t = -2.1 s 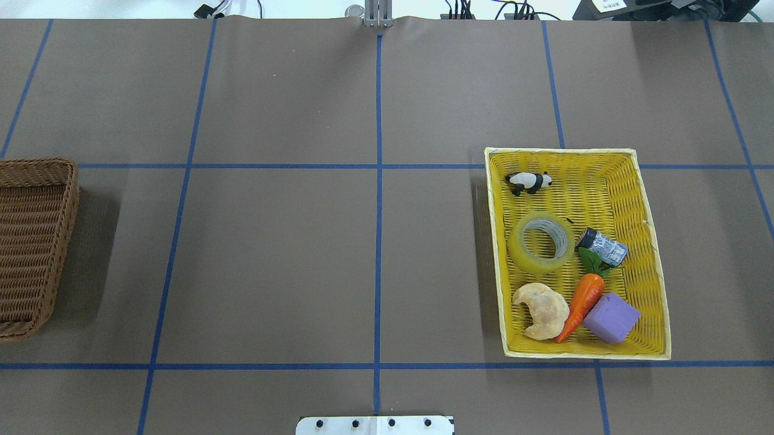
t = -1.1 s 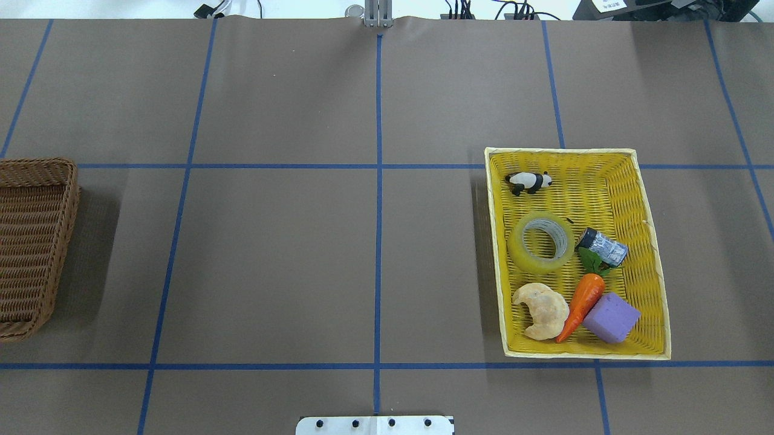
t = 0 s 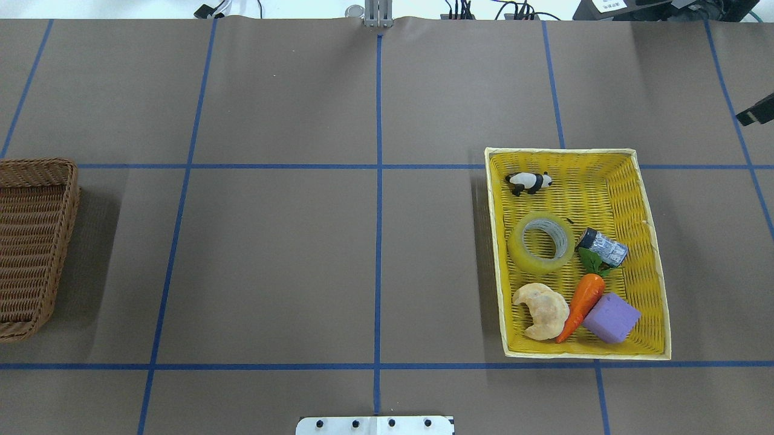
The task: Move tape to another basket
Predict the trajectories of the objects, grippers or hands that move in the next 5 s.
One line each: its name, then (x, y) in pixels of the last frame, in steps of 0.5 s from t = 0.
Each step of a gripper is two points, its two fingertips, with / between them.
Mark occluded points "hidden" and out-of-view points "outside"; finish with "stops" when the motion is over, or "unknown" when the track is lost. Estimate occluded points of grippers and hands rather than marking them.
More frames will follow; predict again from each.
yellow tape roll: (542, 243) (542, 243) (542, 243) (542, 243) (542, 243) (543, 241) (545, 217) (531, 176) (481, 149) (402, 152) (342, 167)
robot's left gripper: outside outside outside outside outside outside outside outside outside outside outside/(19, 85)
robot's right gripper: (741, 121)/outside (632, 170)/(661, 142) (564, 208)/(598, 185) (546, 232)/(579, 209) (547, 242)/(575, 221) (554, 234)/(561, 229) (558, 213)/(566, 207) (553, 167)/(561, 162) (503, 136)/(512, 132) (417, 149)/(428, 145) (357, 162)/(369, 158)

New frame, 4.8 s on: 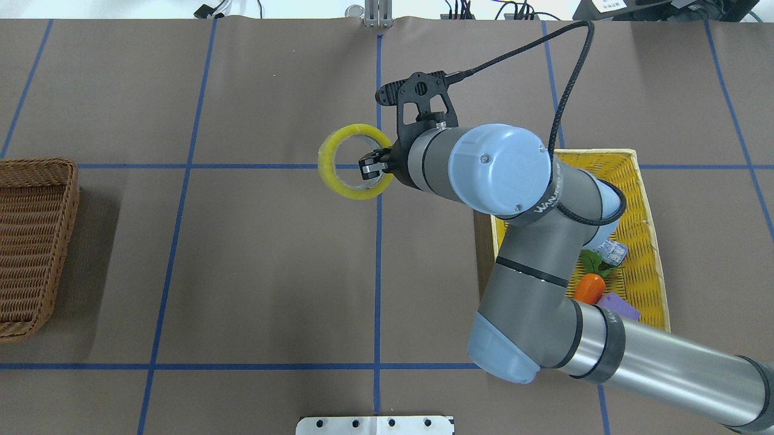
yellow tape roll: (357, 161) (320, 176) (306, 179) (297, 181) (292, 183) (286, 184) (282, 185) (280, 183) (276, 180) (247, 166) (218, 152)
robot's left gripper: outside (58, 76)/(81, 100) (156, 118)/(171, 143) (209, 140)/(223, 164) (238, 150)/(254, 170) (243, 157)/(260, 175) (250, 164)/(264, 181) (256, 169)/(266, 180) (254, 166)/(265, 176) (243, 161)/(255, 170) (199, 144)/(212, 147)
robot's right gripper: (377, 156)/(388, 153) (342, 170)/(353, 166) (327, 174)/(338, 170) (317, 175)/(329, 171) (310, 177)/(323, 174) (306, 178)/(318, 174) (304, 177)/(316, 173) (290, 179)/(319, 169) (285, 186)/(340, 168) (304, 181)/(359, 169) (386, 147)/(434, 144)

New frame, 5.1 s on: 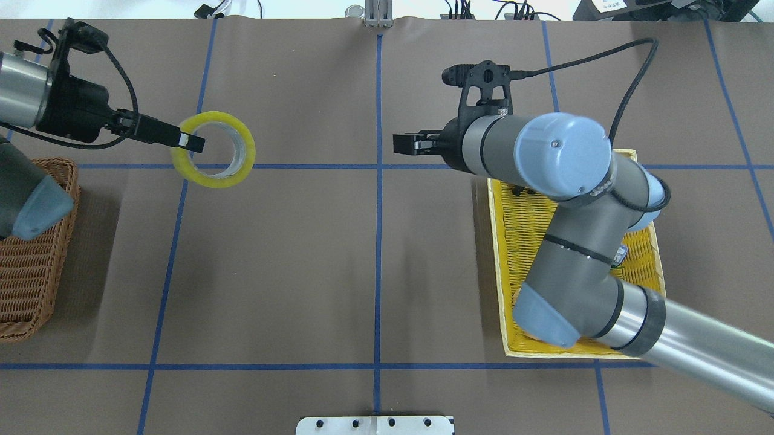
yellow tape roll: (214, 150) (134, 155) (39, 170) (24, 199) (8, 227) (0, 244) (0, 247) stops
robot's left gripper: (188, 142)/(201, 146) (108, 151)/(119, 149) (13, 171)/(22, 163) outside outside outside outside outside outside outside outside
robot's right gripper: (401, 140)/(449, 137) (503, 102)/(551, 94) (622, 91)/(667, 73) (756, 100)/outside outside outside stops

